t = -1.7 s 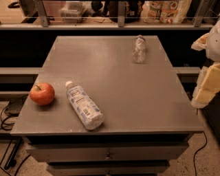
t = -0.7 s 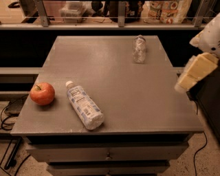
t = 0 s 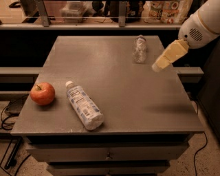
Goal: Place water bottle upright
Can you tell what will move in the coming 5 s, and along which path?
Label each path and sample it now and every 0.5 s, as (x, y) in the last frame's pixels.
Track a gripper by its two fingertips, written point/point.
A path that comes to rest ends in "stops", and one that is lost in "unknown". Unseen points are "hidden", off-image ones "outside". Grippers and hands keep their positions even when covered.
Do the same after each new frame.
robot gripper with yellow fingers: (155, 69)/(180, 37) (154, 69)/(179, 37) (154, 69)/(179, 37) (139, 57)/(165, 32) (130, 52)/(156, 30) (124, 50)/(151, 30) (120, 47)/(149, 32) (119, 46)/(149, 34) (120, 46)/(151, 39) (122, 48)/(152, 42) (127, 47)/(148, 43)

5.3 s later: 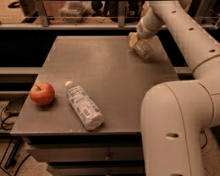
clear plastic water bottle: (141, 46) (140, 43) (139, 40) (138, 37) (137, 34) (140, 33) (143, 32) (141, 33) (140, 36) (140, 37) (142, 39)
robot gripper with yellow fingers: (131, 46)/(145, 42) (130, 44)/(142, 38) (130, 41)/(141, 34) (130, 39)/(140, 30) (130, 37)/(139, 26) (133, 38)/(141, 25) (135, 37)/(144, 24) (134, 39)/(143, 25) (133, 41)/(141, 29) (134, 42)/(142, 31) (136, 43)/(145, 33)

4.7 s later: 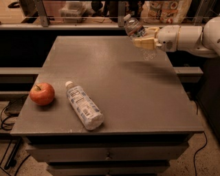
clear plastic water bottle: (141, 37) (143, 40) (146, 42) (149, 44) (151, 46) (152, 47) (153, 47) (153, 48) (152, 49) (145, 54) (126, 69)
robot gripper with yellow fingers: (134, 42)/(142, 31) (137, 43)/(146, 33) (140, 45)/(150, 35) (143, 46)/(154, 37) (145, 48)/(156, 40) (145, 49)/(157, 41) (146, 50)/(158, 42) (146, 51)/(158, 42) (145, 57)/(159, 44) (144, 64)/(162, 46) (146, 70)/(173, 48)

